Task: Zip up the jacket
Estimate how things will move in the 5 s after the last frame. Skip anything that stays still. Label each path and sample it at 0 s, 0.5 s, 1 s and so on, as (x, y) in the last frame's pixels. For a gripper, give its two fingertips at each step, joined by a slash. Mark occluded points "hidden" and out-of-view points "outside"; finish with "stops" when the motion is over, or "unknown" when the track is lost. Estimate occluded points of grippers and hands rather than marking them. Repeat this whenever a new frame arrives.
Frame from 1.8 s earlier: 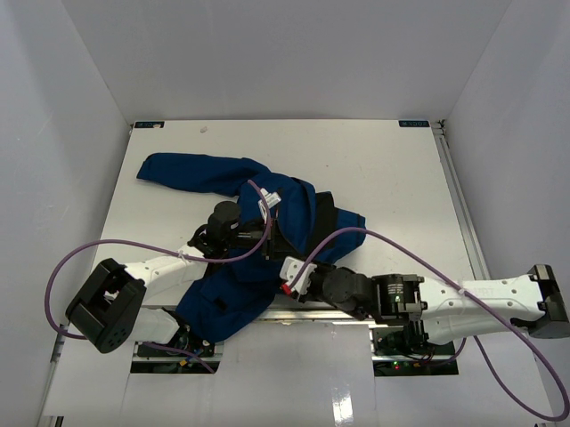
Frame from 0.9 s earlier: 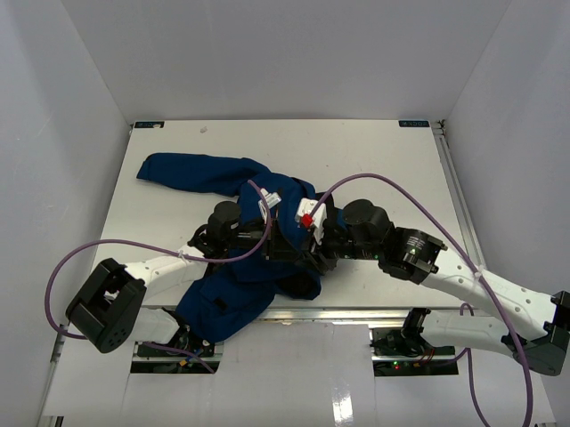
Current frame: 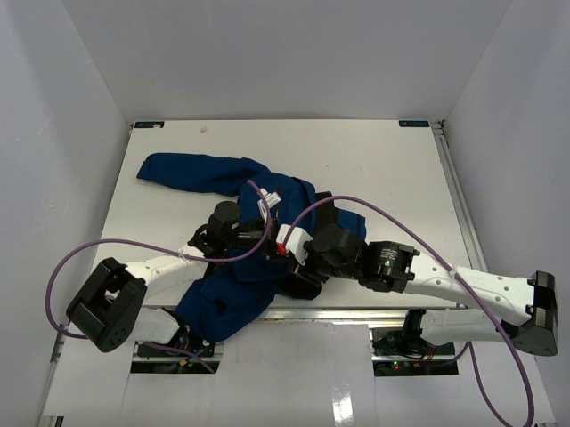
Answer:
robot's right gripper: (295, 271)/(300, 257) (296, 266)/(300, 255) (299, 259)/(299, 258) (297, 261)/(298, 258) (296, 262)/(298, 257) (298, 257)/(298, 257) (311, 252)/(311, 252) (313, 246)/(314, 245) (292, 263)/(301, 248) (294, 267)/(301, 252) (300, 257)/(300, 256)

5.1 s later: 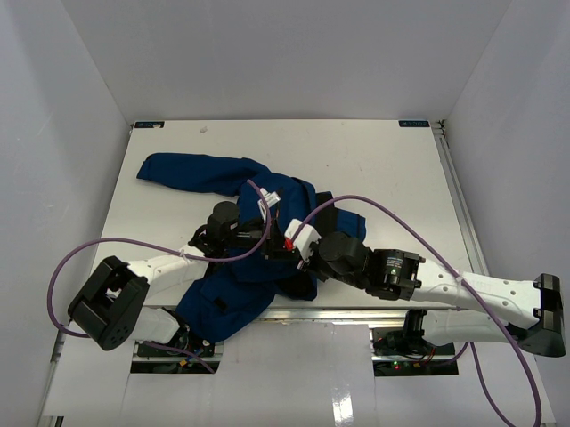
robot's left gripper: (303, 258)/(303, 258) (304, 257)/(304, 257) (305, 254)/(305, 254) (307, 252)/(307, 252) (307, 254)/(307, 254) (304, 265)/(304, 265) (303, 267)/(303, 267) (303, 271)/(303, 271) stops
robot's right gripper: (300, 256)/(300, 256) (303, 253)/(303, 253) (307, 246)/(307, 246) (311, 243)/(311, 243) (317, 241)/(317, 241) (330, 231)/(330, 231) (304, 270)/(315, 255) (308, 262)/(320, 244) (307, 267)/(310, 252) (307, 275)/(309, 260) (307, 273)/(308, 261)

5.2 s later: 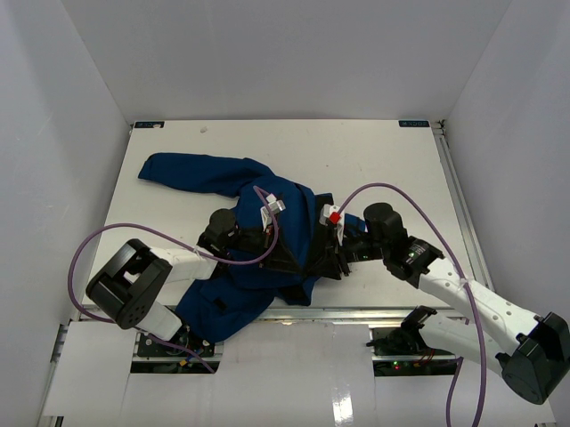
robot's right gripper: (307, 272)/(309, 264) (308, 271)/(308, 270) (311, 267)/(311, 266) (312, 261)/(312, 260) (308, 241)/(309, 239) (311, 272)/(318, 255) (309, 277)/(313, 262) (309, 280)/(312, 265) (310, 277)/(311, 270) (311, 274)/(311, 274) (312, 272)/(312, 272)

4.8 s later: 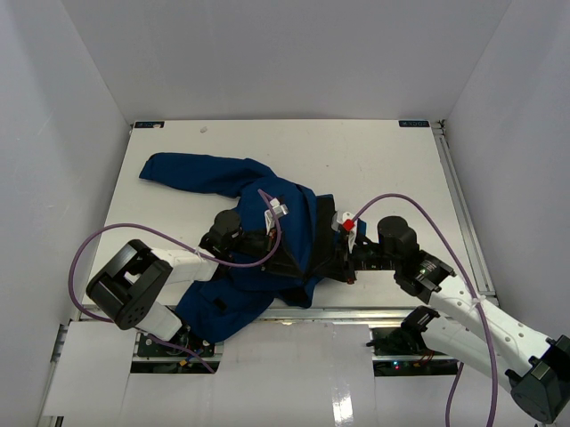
robot's left gripper: (304, 276)/(304, 276) (303, 278)/(303, 278) (303, 278)/(303, 278) (303, 277)/(303, 277) (304, 274)/(304, 274) (306, 269)/(306, 269) (306, 258)/(306, 263) (292, 241)/(301, 249) (290, 251)/(299, 258) (300, 266)/(300, 266) (299, 266)/(299, 266)
robot's right gripper: (313, 271)/(313, 271) (309, 274)/(309, 273) (306, 279)/(307, 273) (306, 278)/(306, 278) (309, 273)/(309, 273) (310, 264)/(310, 264) (310, 258)/(310, 258) (307, 257)/(307, 257) (306, 256)/(306, 256) (304, 253)/(304, 253) (304, 250)/(304, 250)

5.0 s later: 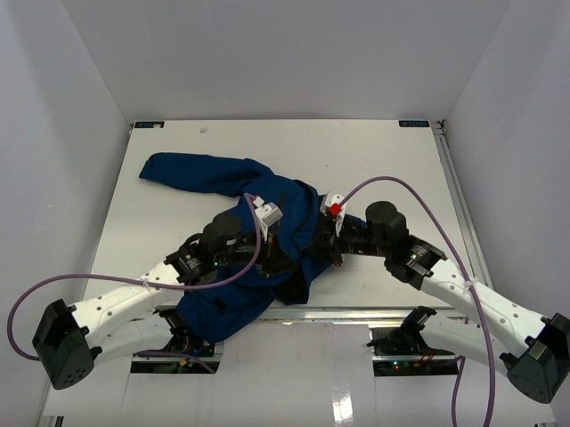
dark blue jacket: (256, 243) (256, 243) (256, 242) (256, 242) (256, 241) (255, 241) (254, 240) (254, 238) (260, 228) (289, 194) (298, 192)
robot's left gripper: (298, 266)/(298, 266) (297, 266)/(297, 266) (280, 247)/(290, 254) (284, 237)/(294, 245) (285, 238)/(294, 245) (290, 241)/(290, 241) (287, 240)/(287, 240) (284, 238)/(284, 238) (273, 237)/(273, 237) (244, 187)/(244, 187) (203, 192)/(203, 192)
robot's right gripper: (303, 249)/(303, 249) (299, 245)/(299, 245) (301, 242)/(301, 242) (297, 237)/(297, 237) (296, 235)/(296, 235) (295, 234)/(295, 234) (294, 228)/(294, 228) (309, 205)/(309, 205) (325, 163)/(325, 163) (341, 114)/(342, 114) (375, 111)/(375, 111)

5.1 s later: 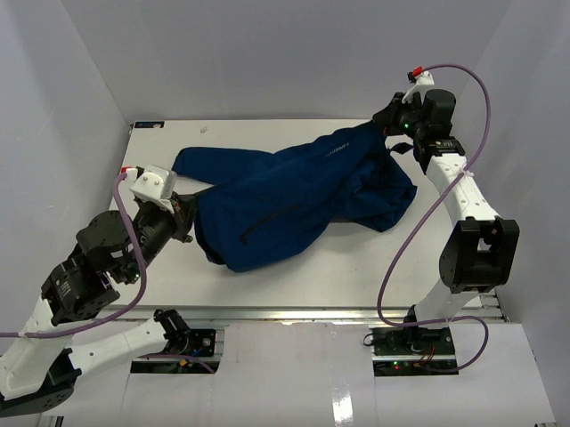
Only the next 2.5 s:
robot's left gripper: (199, 195)/(199, 195) (185, 203)/(185, 203) (195, 212)/(201, 213) (190, 209)/(218, 214) (257, 203)/(285, 211) (269, 214)/(292, 228)
robot's right gripper: (375, 115)/(375, 115) (385, 113)/(385, 113) (391, 112)/(391, 112) (401, 111)/(407, 111) (348, 142)/(374, 140) (342, 218)/(367, 210)

